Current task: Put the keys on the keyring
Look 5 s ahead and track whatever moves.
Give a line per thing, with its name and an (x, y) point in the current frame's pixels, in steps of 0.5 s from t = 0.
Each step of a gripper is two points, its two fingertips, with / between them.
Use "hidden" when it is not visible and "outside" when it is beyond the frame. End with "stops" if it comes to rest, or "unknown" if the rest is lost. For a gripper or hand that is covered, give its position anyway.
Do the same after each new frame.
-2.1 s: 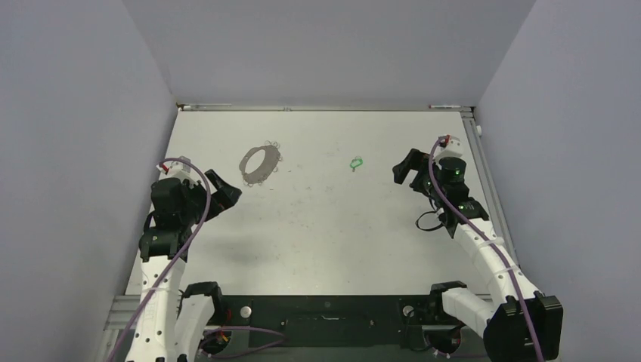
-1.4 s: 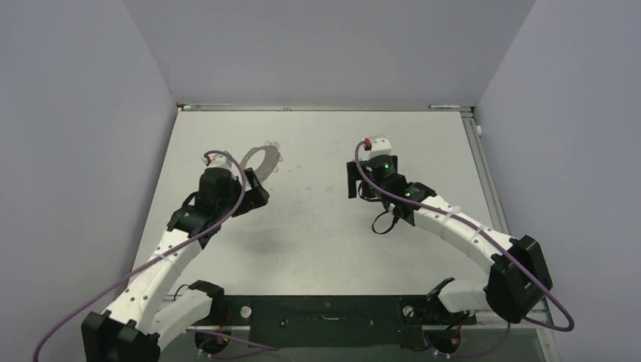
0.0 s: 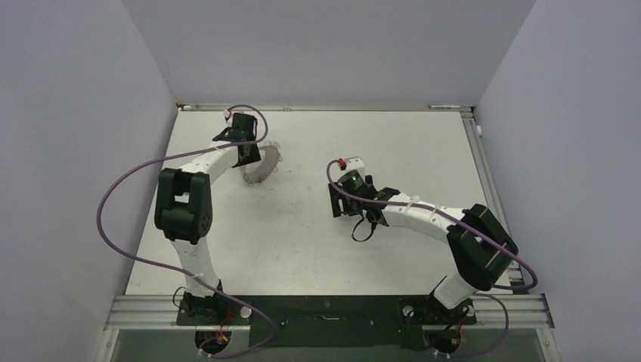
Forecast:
grey metal ring plate with small keyrings: (260, 163) (261, 163) (261, 164) (264, 167) (266, 174) (267, 182) (268, 187) stops
robot's left gripper: (240, 163)/(252, 161) (241, 171)/(249, 170) (244, 174)/(247, 173) (247, 177)/(249, 177) (252, 184)/(253, 184) (265, 196)/(266, 196) (267, 196)/(276, 194) (244, 197)/(263, 193) (249, 200)/(259, 199) (252, 201)/(265, 200) (257, 202)/(260, 202)
robot's right gripper: (337, 207)/(359, 202) (334, 210)/(355, 204) (332, 211)/(353, 206) (324, 202)/(348, 200) (309, 167)/(333, 184) (304, 176)/(326, 195) (311, 177)/(331, 198) (314, 178)/(333, 199) (338, 171)/(356, 191) (347, 172)/(365, 192) (348, 175)/(366, 194)

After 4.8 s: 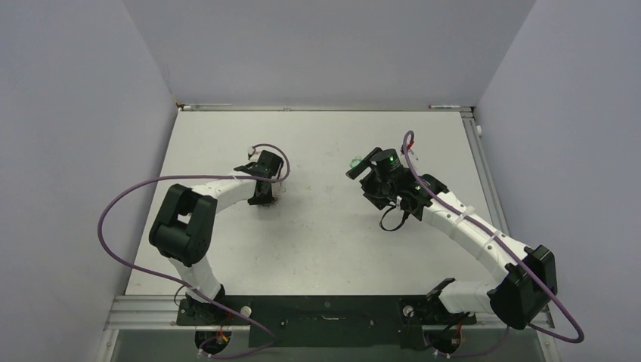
grey metal ring plate with small keyrings: (268, 187) (276, 193) (291, 208) (299, 217) (297, 217) (293, 216) (289, 215) (289, 215) (293, 217) (301, 218) (311, 218)
robot's left gripper: (256, 202)/(261, 202) (266, 205)/(268, 205) (301, 227)/(304, 226) (292, 220)/(313, 216) (266, 220)/(282, 218) (261, 218)/(275, 217) (259, 220)/(272, 219) (261, 220)/(273, 219) (267, 221)/(278, 222) (282, 221)/(294, 223) (286, 214)/(305, 221)
robot's right gripper: (348, 174)/(366, 194) (350, 175)/(367, 194) (369, 183)/(389, 199) (359, 208)/(381, 213) (314, 247)/(332, 245) (308, 234)/(319, 234) (299, 232)/(305, 232) (303, 231)/(305, 231) (306, 230)/(309, 230) (312, 228)/(314, 227) (322, 213)/(324, 212)

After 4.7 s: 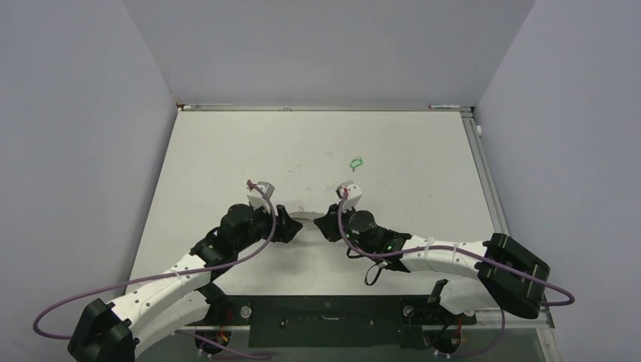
grey metal ring plate with small keyrings: (306, 218) (315, 218) (325, 218) (332, 224) (331, 238) (329, 244) (334, 245) (336, 245) (334, 238) (325, 220) (310, 215)
robot's left gripper: (285, 220)/(301, 224) (291, 205)/(308, 214) (312, 211)/(325, 223) (320, 199)/(329, 212) (327, 211)/(332, 226) (328, 218)/(329, 230) (332, 223)/(332, 231) (333, 227)/(333, 231) (335, 223)/(336, 225) (328, 202)/(329, 203) (304, 196)/(305, 197)
robot's right gripper: (316, 220)/(318, 219) (329, 208)/(331, 207) (338, 204)/(340, 203) (344, 207)/(346, 205) (342, 216)/(343, 214) (338, 225)/(339, 221) (335, 228)/(335, 225) (333, 228)/(333, 225) (332, 226)/(335, 214) (338, 204)/(357, 181) (333, 204)/(353, 181)

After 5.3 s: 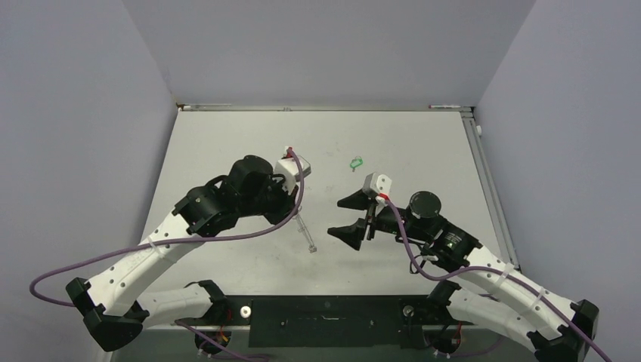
grey metal ring plate with small keyrings: (302, 226) (300, 218) (305, 229) (306, 232) (303, 231) (302, 230) (301, 227) (302, 232) (304, 240) (310, 237) (311, 237)
robot's left gripper: (296, 209)/(297, 211) (292, 205)/(294, 206) (299, 213)/(301, 214) (301, 219)/(303, 220) (302, 222)/(303, 222) stops
robot's right gripper: (328, 229)/(337, 203) (307, 256)/(314, 229) (306, 244)/(316, 214) (303, 238)/(312, 210) (301, 234)/(306, 214) (301, 232)/(304, 219) (303, 227)/(304, 224) (302, 230)/(303, 226) (301, 235)/(304, 222) (302, 228)/(305, 215) (302, 227)/(304, 219)

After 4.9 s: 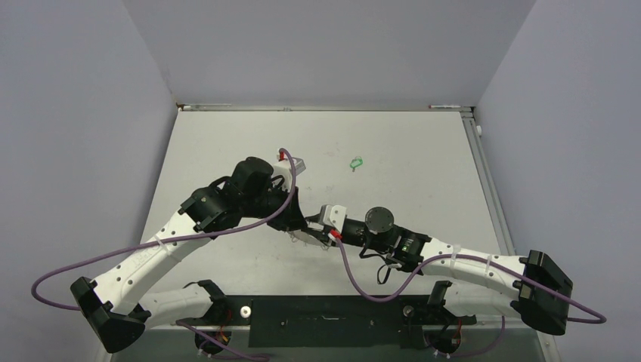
grey metal ring plate with small keyrings: (311, 237) (311, 238) (316, 238) (317, 242) (318, 243) (319, 242) (319, 240) (320, 235) (317, 242) (317, 253) (309, 247)
robot's left gripper: (305, 225)/(307, 226) (299, 216)/(314, 224) (288, 210)/(299, 227) (300, 206)/(307, 223) (314, 217)/(319, 229) (318, 221)/(321, 227) (322, 223)/(323, 226) (324, 224)/(324, 226) (319, 227)/(320, 228) (315, 235)/(316, 236) (315, 238)/(315, 239)
robot's right gripper: (302, 227)/(304, 218) (302, 229)/(304, 220) (310, 226)/(311, 218) (311, 232)/(312, 224) (311, 232)/(312, 224) (314, 232)/(315, 224) (316, 232)/(317, 224) (317, 231)/(318, 224) (324, 230)/(328, 208) (321, 225)/(322, 210) (317, 236)/(316, 224)

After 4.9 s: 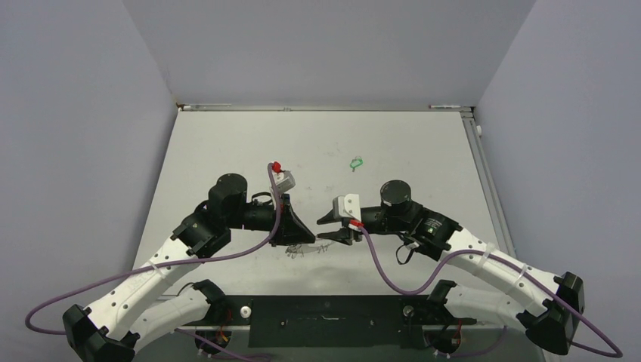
grey metal ring plate with small keyrings: (309, 246) (306, 252) (312, 257) (316, 258) (312, 262) (301, 254) (298, 251) (298, 251) (298, 251) (298, 252) (293, 255)
robot's left gripper: (315, 238)/(315, 239) (314, 239)/(315, 241) (314, 240)/(315, 242) (314, 240)/(315, 242) (314, 239)/(314, 240) (303, 217)/(308, 223) (260, 212)/(283, 212) (273, 220)/(293, 218) (282, 223)/(294, 223) (280, 228)/(289, 228) (285, 229)/(287, 229)
robot's right gripper: (317, 235)/(316, 223) (315, 240)/(314, 231) (315, 243)/(314, 233) (317, 244)/(315, 234) (319, 246)/(317, 235) (315, 229)/(317, 216) (316, 224)/(324, 216) (332, 213)/(343, 210) (336, 216)/(346, 213) stops

